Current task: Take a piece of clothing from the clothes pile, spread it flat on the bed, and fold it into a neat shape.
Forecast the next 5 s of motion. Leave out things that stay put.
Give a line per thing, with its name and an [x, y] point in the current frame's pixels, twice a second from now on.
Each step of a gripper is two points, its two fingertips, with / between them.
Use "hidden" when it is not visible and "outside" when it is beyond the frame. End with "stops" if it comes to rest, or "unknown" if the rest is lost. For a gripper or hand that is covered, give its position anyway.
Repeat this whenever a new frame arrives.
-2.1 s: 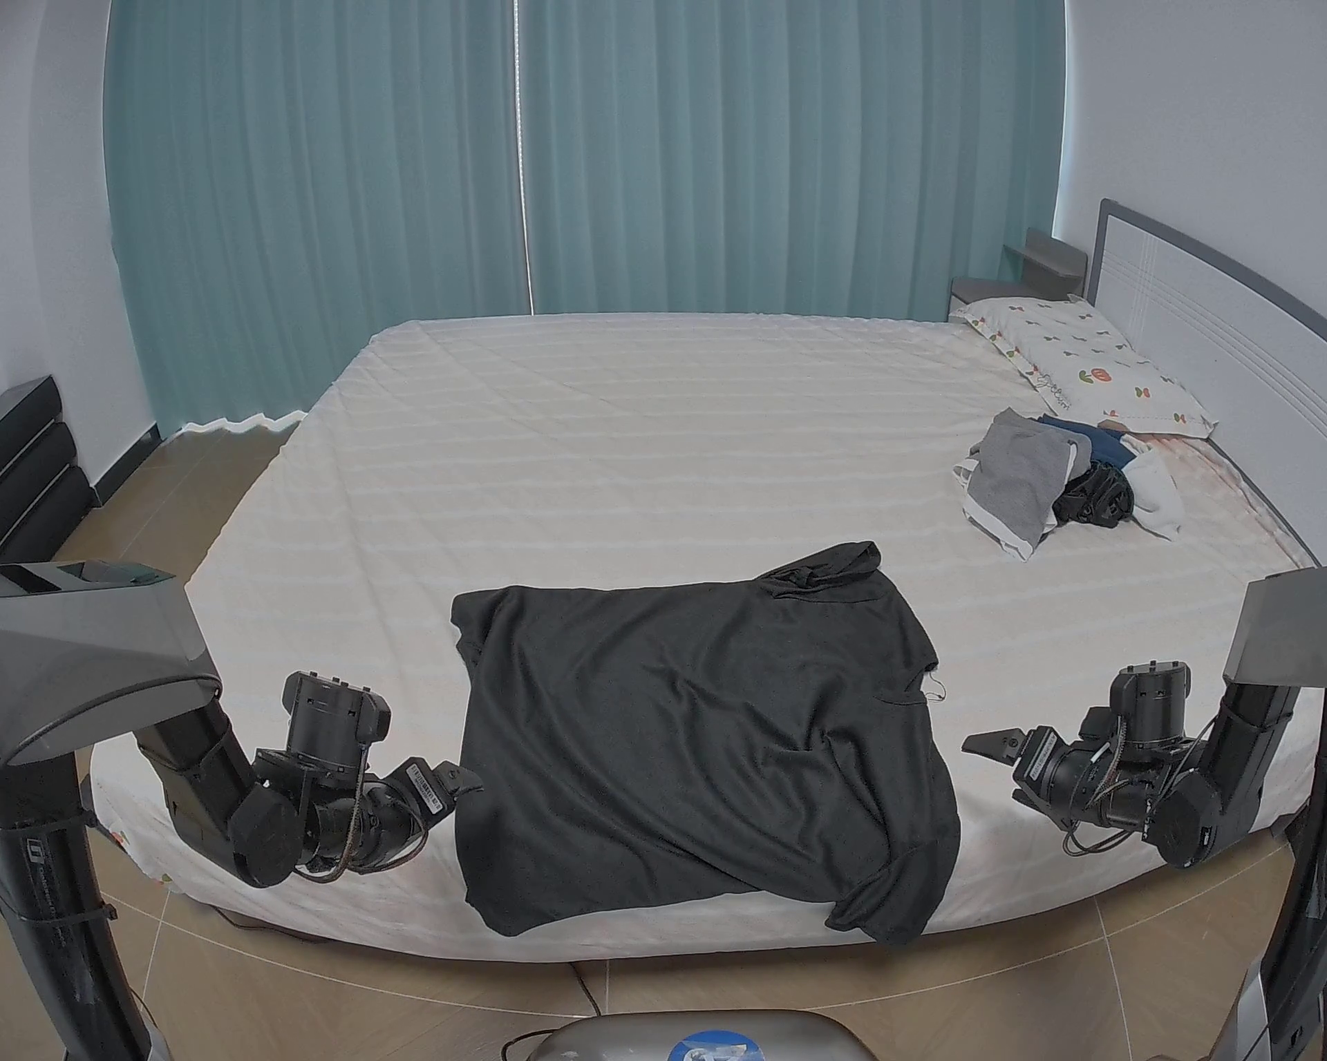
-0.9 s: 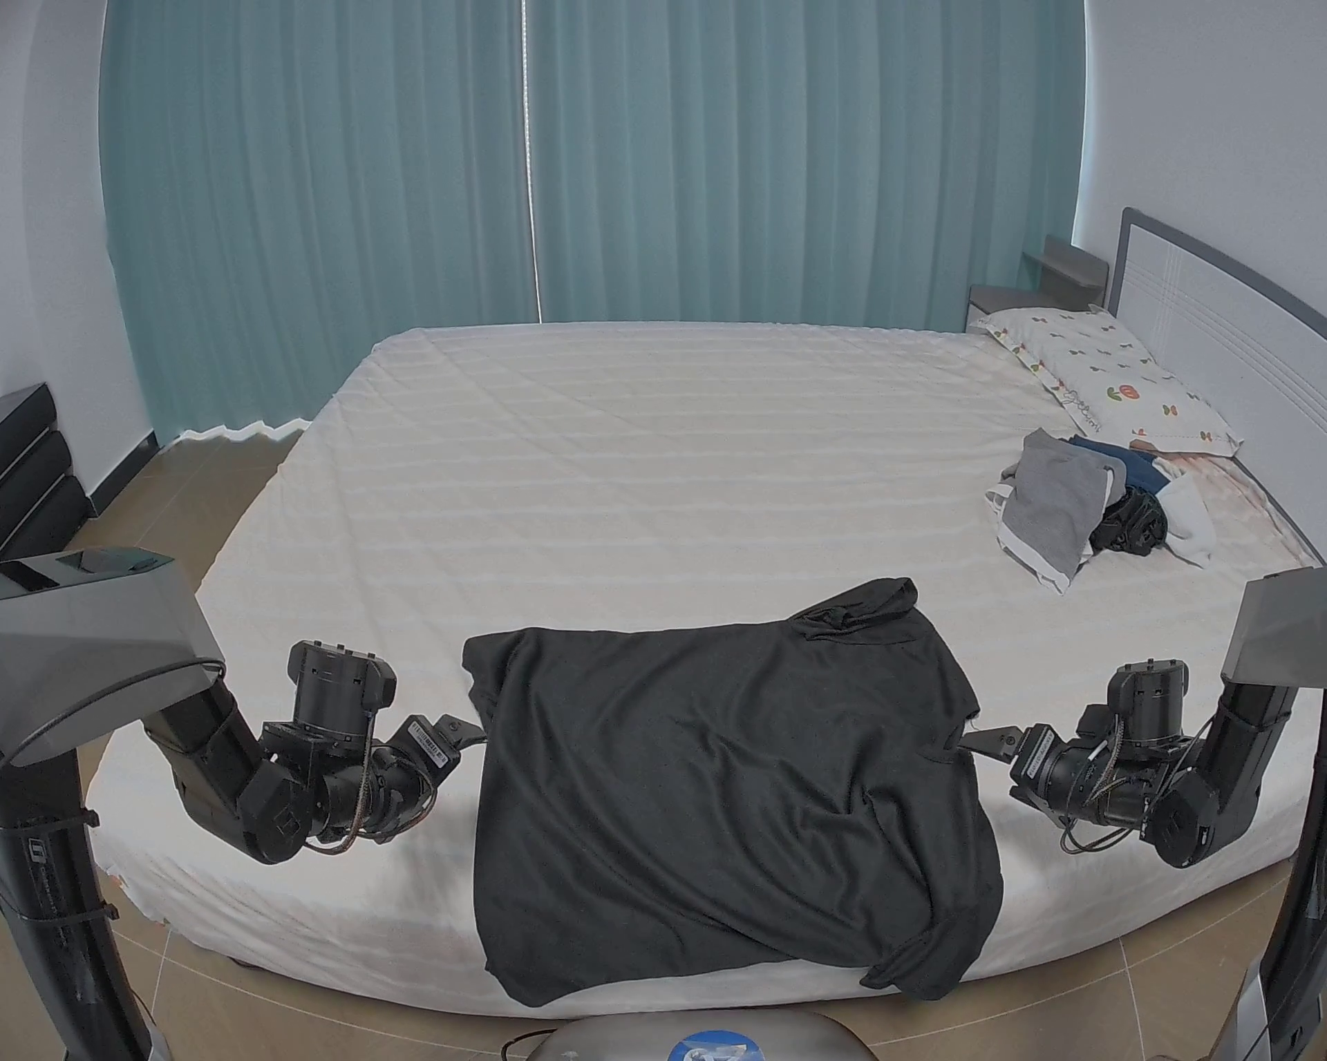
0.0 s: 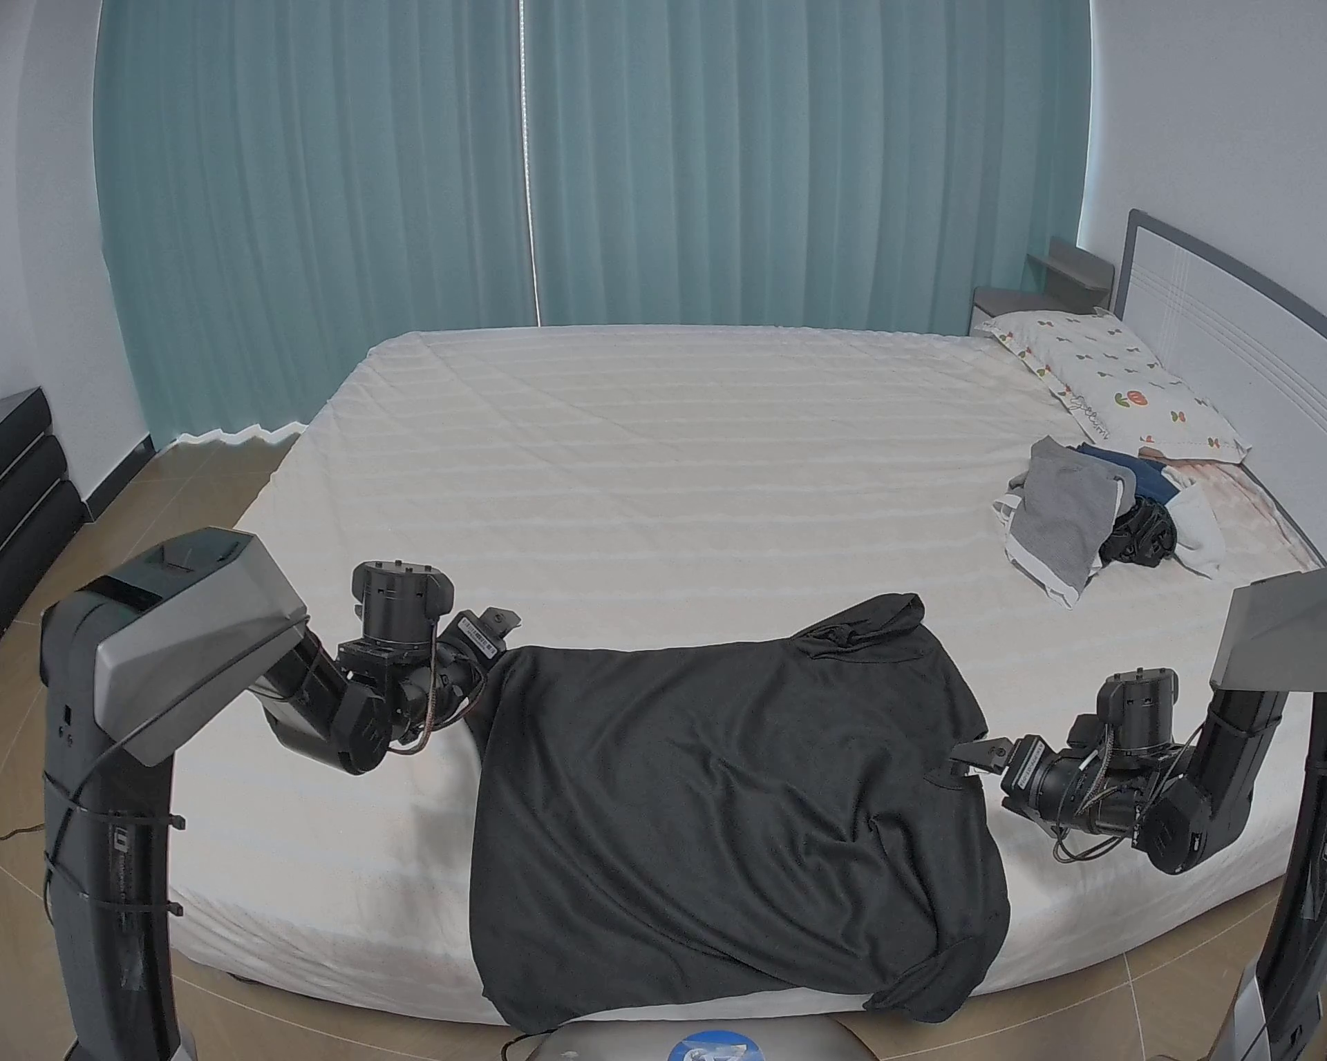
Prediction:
black T-shirt: [738, 812] [738, 812] [733, 811] [713, 809] [712, 811] [712, 810] [714, 807] [717, 803] [725, 797] stops
robot's left gripper: [458, 684]/[514, 620] [459, 700]/[519, 647] [459, 639]/[462, 636] [421, 589]/[424, 585] [382, 619]/[421, 562] [377, 663]/[421, 600] [374, 677]/[419, 613] [382, 684]/[429, 620] [387, 688]/[435, 624] [388, 689]/[436, 625] [395, 698]/[444, 633]
robot's right gripper: [958, 747]/[1007, 794] [960, 750]/[1009, 797] [957, 750]/[1007, 796] [966, 724]/[1015, 772] [955, 703]/[1004, 750] [928, 675]/[982, 720] [951, 677]/[955, 679] [984, 596]/[987, 599] [974, 570]/[1004, 595] [968, 641]/[1019, 679] [976, 728]/[1028, 768]

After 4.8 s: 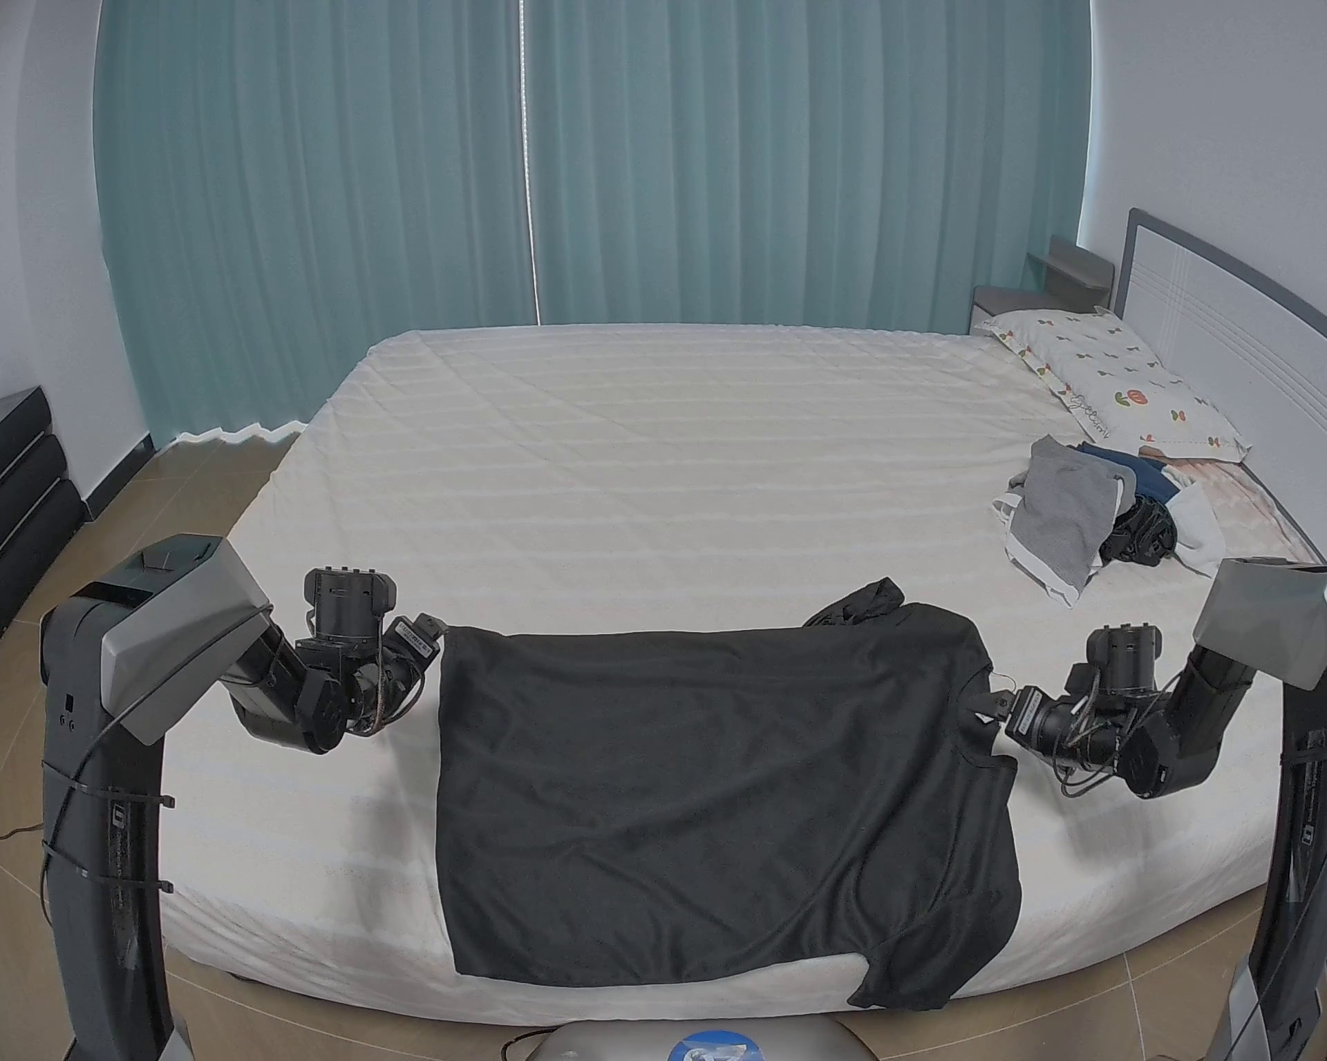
black T-shirt: [730, 794] [730, 782] [729, 771] [728, 762] [728, 761] [728, 758] [726, 752] [731, 760] [736, 768] stops
robot's left gripper: [394, 692]/[442, 628] [400, 701]/[452, 634] [403, 785]/[463, 721] [431, 887]/[512, 849] [448, 908]/[522, 888] [453, 885]/[458, 884] [430, 857]/[435, 855] [431, 860]/[435, 858] [436, 885]/[441, 883] [441, 904]/[447, 902] [403, 906]/[490, 880]
robot's right gripper: [973, 696]/[1026, 734] [990, 735]/[1035, 785] [990, 766]/[1038, 811] [984, 786]/[1035, 826] [981, 791]/[1032, 830] [979, 806]/[1033, 840] [950, 817]/[1009, 841] [1004, 846]/[1008, 847] [1045, 882]/[1049, 882] [1048, 901]/[1053, 901] [1018, 878]/[1081, 877]

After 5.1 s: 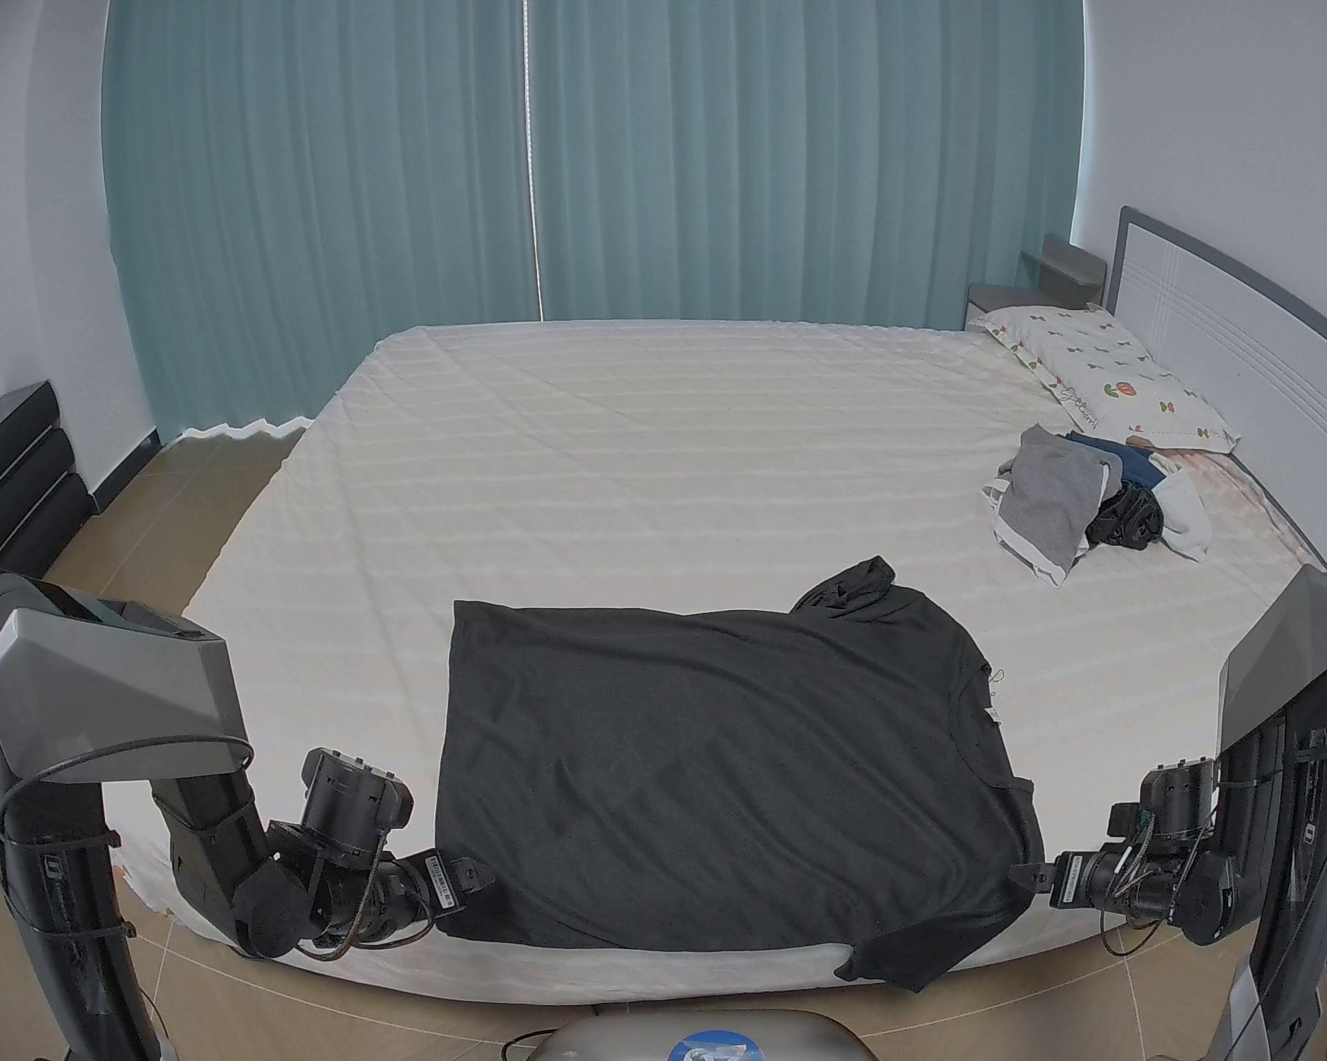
black T-shirt: [738, 773] [739, 782] [742, 830] [742, 854] stops
robot's left gripper: [402, 902]/[489, 876] [400, 854]/[481, 814] [402, 822]/[476, 772] [402, 820]/[474, 768] [412, 825]/[480, 769] [417, 832]/[481, 773] [413, 842]/[477, 784] stops
robot's right gripper: [1018, 867]/[1088, 868] [1037, 778]/[1096, 805] [1028, 764]/[1086, 795] [1012, 744]/[1063, 786] [947, 689]/[1003, 733] [873, 617]/[936, 661] [825, 611]/[890, 650] [843, 628]/[852, 634] [843, 583]/[847, 585] [831, 544]/[834, 546] [813, 540]/[878, 573]

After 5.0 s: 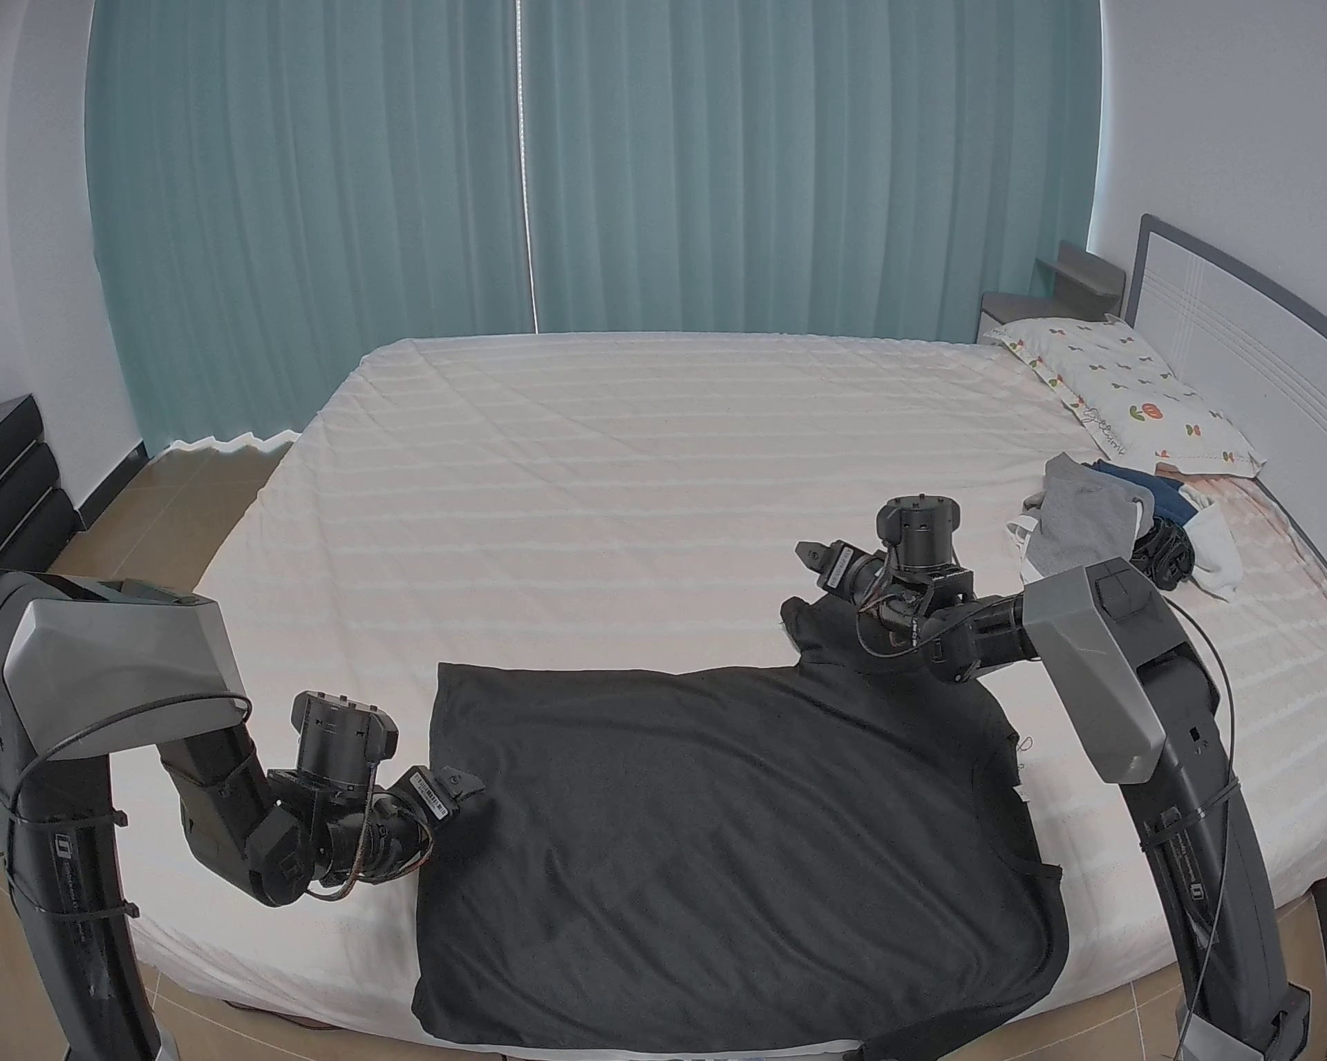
robot's left gripper: [415, 843]/[479, 785] [415, 843]/[479, 786] [415, 843]/[479, 786] [416, 828]/[478, 768] [402, 747]/[463, 689] [428, 674]/[490, 621] [446, 681]/[506, 632] [470, 655]/[473, 652] [444, 638]/[447, 635] stops
robot's right gripper: [813, 540]/[878, 573] [889, 582]/[948, 616] [890, 615]/[949, 644] [928, 617]/[932, 618] [967, 596]/[970, 598] [960, 607]/[963, 609] [952, 616]/[955, 618] [956, 601]/[959, 602] [972, 556]/[975, 558] [967, 538]/[970, 540] [945, 583]/[971, 598]

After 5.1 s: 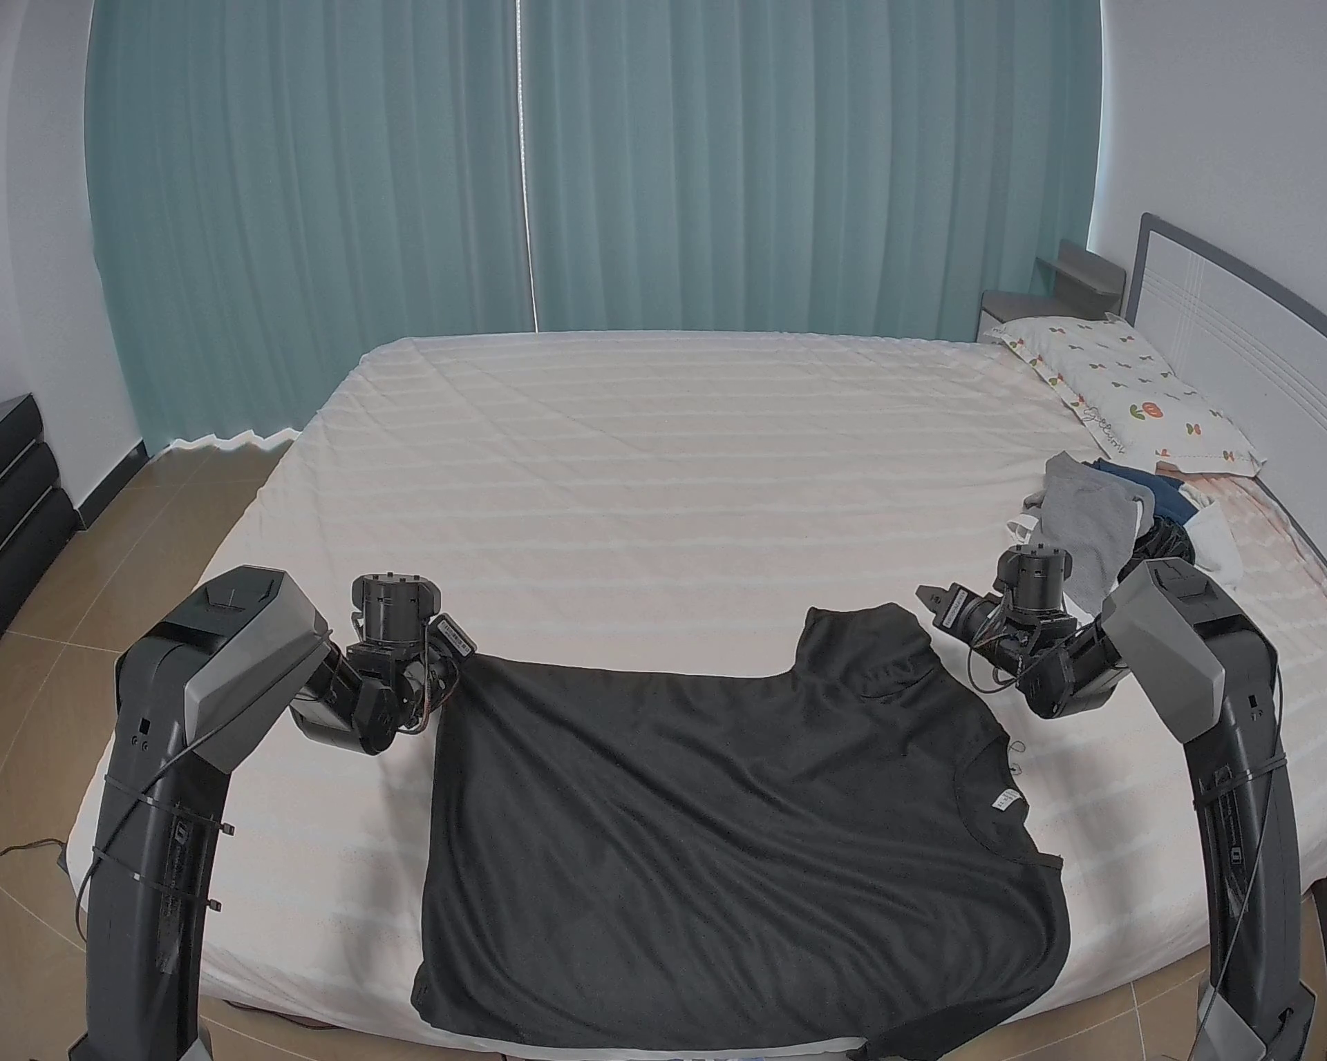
robot's left gripper: [444, 649]/[448, 646] [445, 650]/[448, 647] [445, 651]/[448, 648] [445, 651]/[448, 648] [444, 652]/[447, 649] [444, 651]/[448, 648] [443, 652]/[446, 649] [445, 657]/[448, 654] [423, 684]/[474, 639] [413, 689]/[469, 636] [392, 657]/[448, 594]
robot's right gripper: [923, 586]/[972, 613] [894, 609]/[948, 634] [945, 592]/[948, 593] [932, 607]/[957, 621] [886, 626]/[945, 653] [924, 621]/[928, 622] [946, 562]/[949, 564] [937, 588]/[940, 589] [906, 591]/[960, 615] [941, 575]/[1001, 606] [989, 632]/[1047, 674]

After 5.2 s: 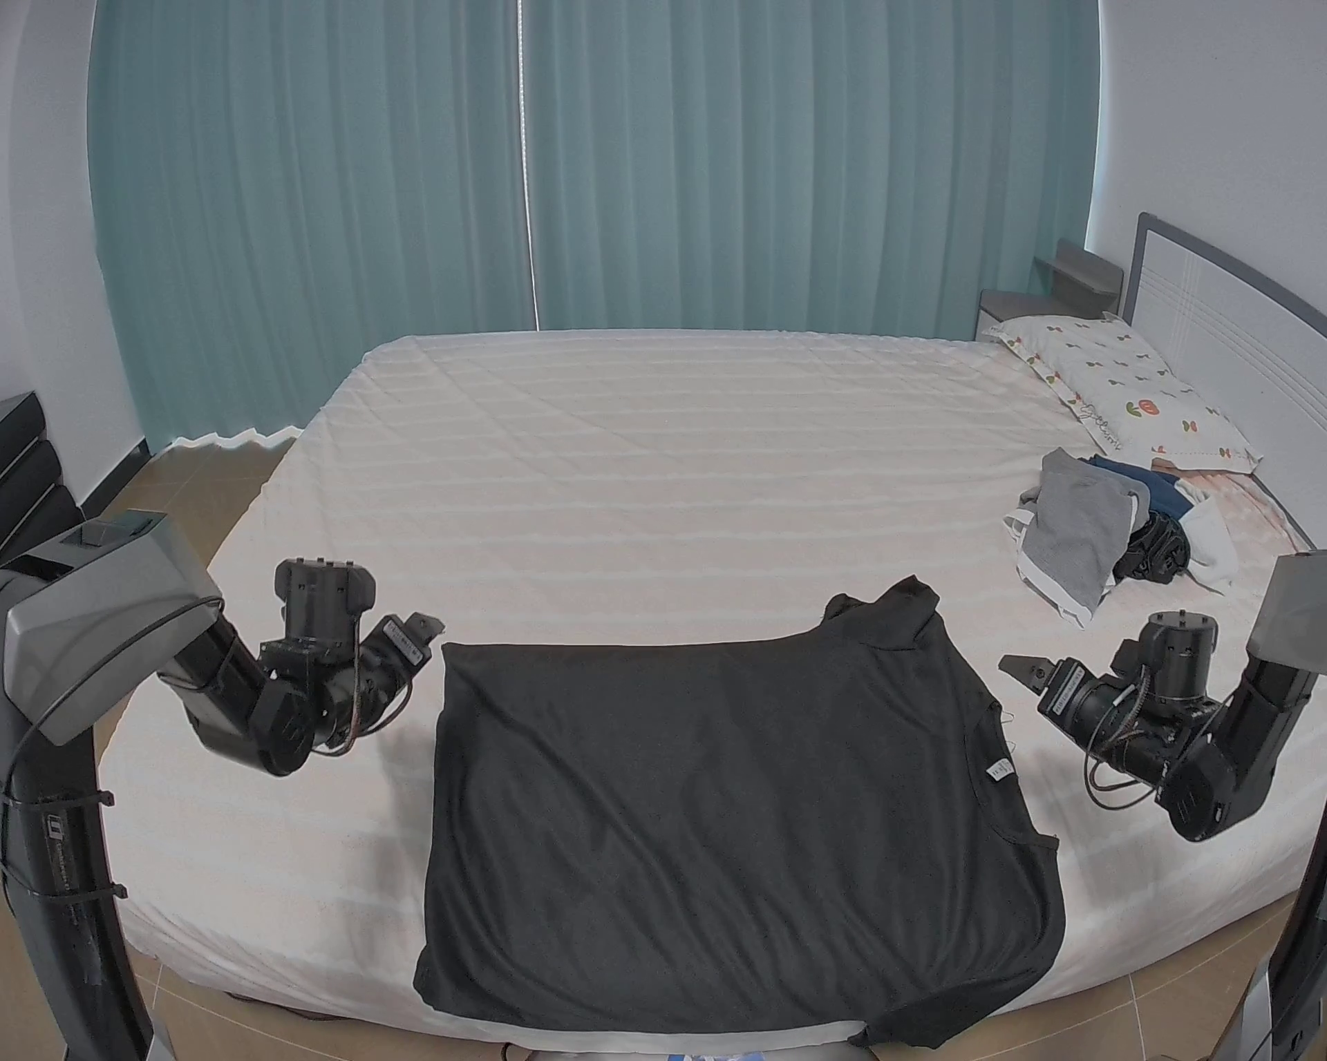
black T-shirt: [742, 825] [738, 773] stops
robot's left gripper: [380, 690]/[439, 626] [382, 843]/[448, 787] [409, 905]/[490, 873] [432, 925]/[501, 880] [446, 949]/[518, 899] [432, 941]/[490, 897] [443, 922]/[448, 919] [426, 926]/[486, 883] [430, 915]/[486, 856] stops
robot's right gripper: [1007, 656]/[1059, 703] [1010, 727]/[1048, 782] [1004, 757]/[1042, 813] [1005, 758]/[1042, 814] [1007, 753]/[1044, 810] [1007, 752]/[1043, 809] [1008, 751]/[1044, 808] [1011, 756]/[1050, 808] [1026, 800]/[1073, 828] [1000, 822]/[1051, 848] [1033, 837]/[1036, 839]

